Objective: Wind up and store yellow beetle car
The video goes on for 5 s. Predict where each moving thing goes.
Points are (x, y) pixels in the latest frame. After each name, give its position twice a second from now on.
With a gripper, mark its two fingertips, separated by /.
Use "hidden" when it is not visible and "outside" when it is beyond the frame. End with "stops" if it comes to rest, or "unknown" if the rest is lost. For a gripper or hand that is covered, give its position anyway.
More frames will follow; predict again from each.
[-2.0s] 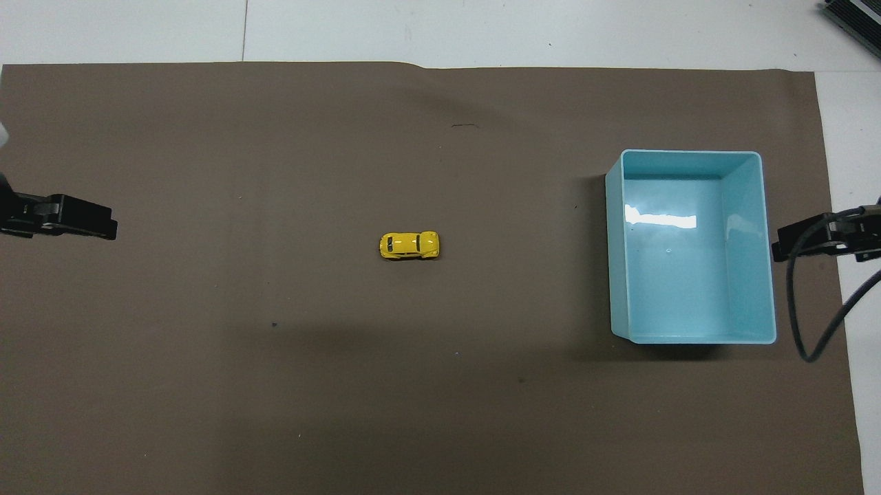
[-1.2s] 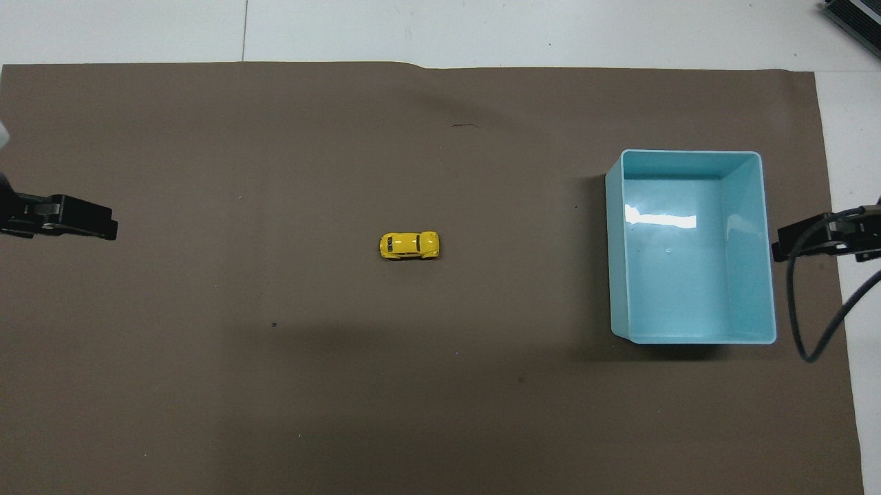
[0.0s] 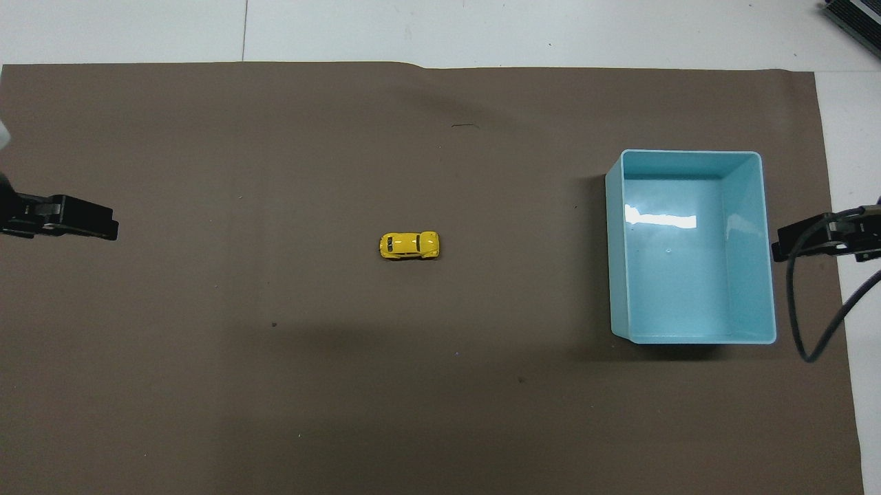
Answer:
robot's left gripper: (108, 229)/(29, 229) (110, 230)/(31, 229) (110, 231)/(32, 230) (111, 231)/(32, 230) (111, 231)/(32, 230) (111, 231)/(33, 231) (135, 225)/(60, 252) (154, 222)/(88, 264) (181, 202)/(139, 261) (228, 194)/(208, 257) (293, 193)/(287, 253)

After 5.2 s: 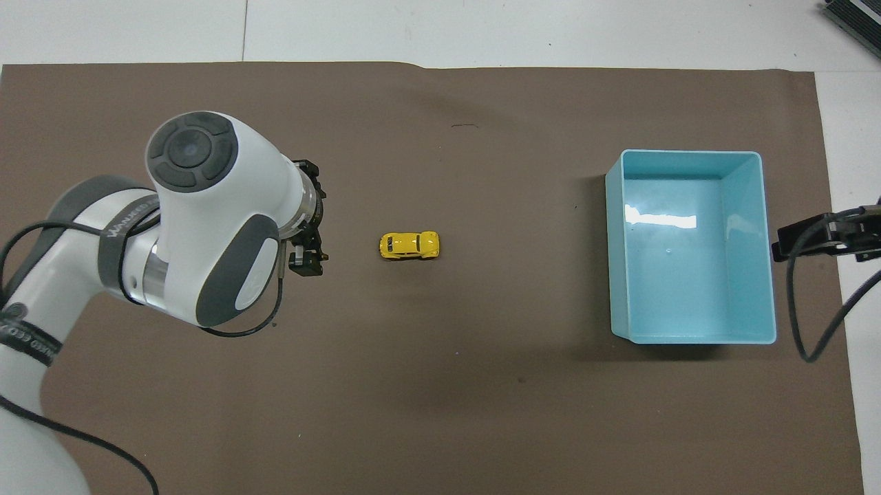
yellow toy beetle car: (409, 245) (409, 245) (409, 245) (409, 245) (409, 243) (410, 238) (408, 238) (366, 235) (340, 232) (348, 231) (506, 221)
robot's left gripper: (313, 196)/(314, 253) (360, 207)/(369, 258) (393, 215)/(403, 263) (393, 206)/(404, 252) (393, 208)/(404, 253) (399, 222)/(405, 246) (398, 223)/(401, 246) (356, 219)/(360, 242) (325, 216)/(328, 240) (319, 196)/(321, 242) (318, 182)/(318, 231)

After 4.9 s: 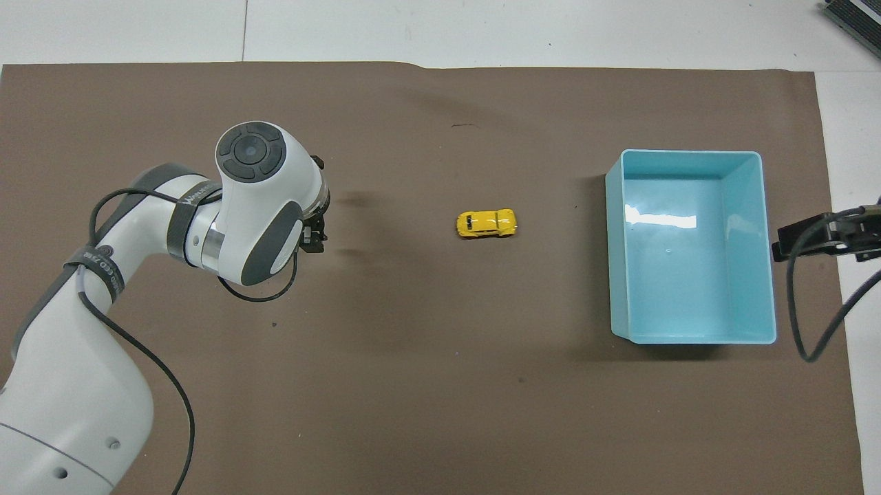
yellow toy beetle car: (486, 223) (565, 216) (574, 216) stops
robot's left gripper: (318, 186)/(319, 234) (319, 182)/(317, 230) (317, 176)/(316, 226) (297, 149)/(295, 202) (258, 126)/(249, 182) (244, 121)/(217, 174) (220, 137)/(173, 176) (185, 163)/(122, 184) (138, 180)/(66, 193) (104, 220)/(19, 228) (112, 240)/(28, 245)
robot's right gripper: (853, 251)/(776, 251) (853, 251)/(776, 251) (853, 251)/(776, 251) (853, 251)/(776, 251) (853, 251)/(776, 251) (841, 242)/(765, 244) (784, 218)/(715, 219) (723, 206)/(660, 195) (691, 210)/(637, 177) (650, 218)/(615, 170) (615, 215)/(597, 162)

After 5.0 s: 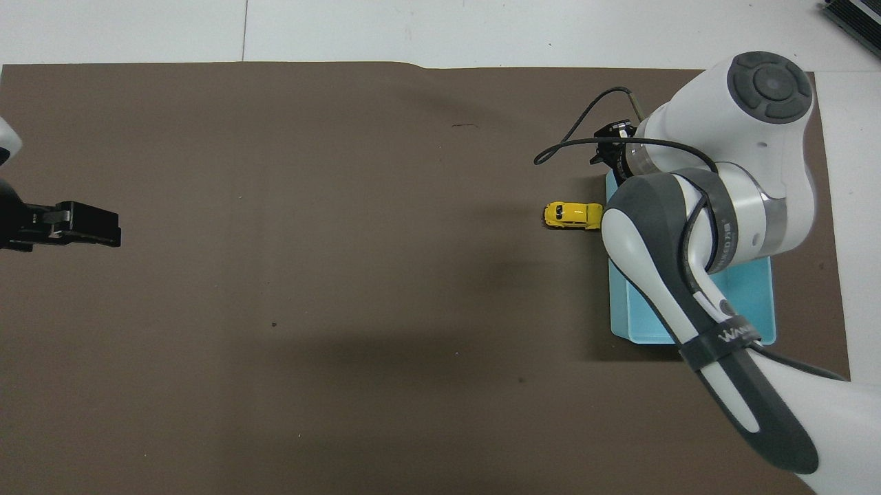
yellow toy beetle car: (574, 216) (574, 216) (574, 216) (574, 216) (574, 216) (574, 212) (578, 206) (590, 206) (599, 213) (619, 218) (644, 216)
robot's right gripper: (613, 215)/(596, 162) (593, 217)/(586, 166) (575, 228)/(569, 180) (575, 234)/(570, 188) (571, 228)/(568, 204) (569, 225)/(566, 201) (575, 218)/(572, 192) (587, 221)/(582, 193) (600, 228)/(587, 200) (624, 231)/(601, 207) (675, 220)/(647, 203)

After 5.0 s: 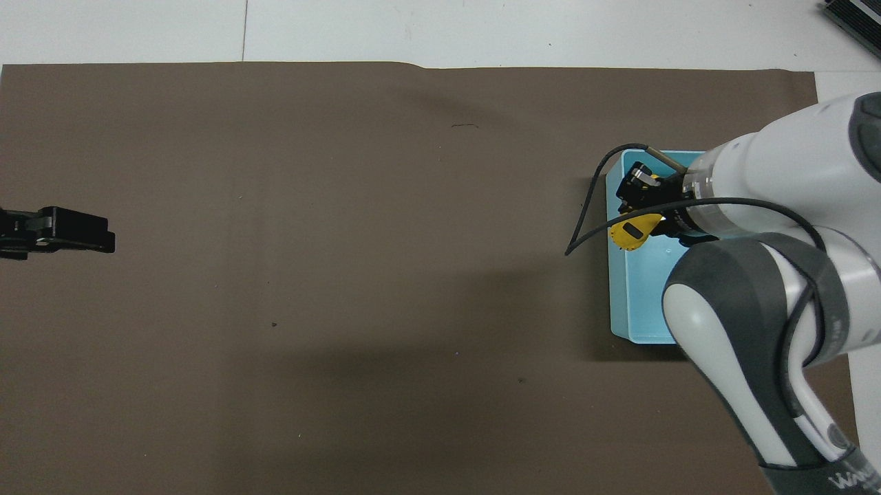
yellow toy beetle car: (646, 216) (705, 209) (751, 213) (745, 214) (718, 214) (696, 226) (679, 245) (669, 263) (664, 269) stops
robot's right gripper: (678, 220)/(650, 203) (733, 217)/(701, 207) (770, 219)/(736, 215) (761, 224)/(728, 220) (729, 217)/(699, 216) (706, 227)/(679, 227) (689, 246)/(664, 247) (678, 264)/(653, 265) (688, 264)/(646, 266) (709, 235)/(659, 238) (720, 223)/(666, 226)

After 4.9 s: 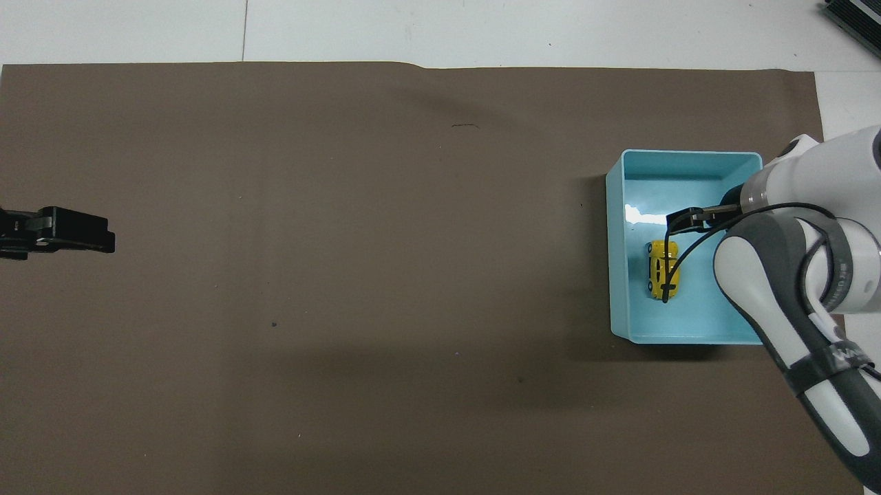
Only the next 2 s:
robot's right gripper: (723, 224)/(670, 227) (725, 227)/(668, 230) (767, 223)/(703, 225) (796, 232)/(726, 235) (806, 238)/(734, 240)

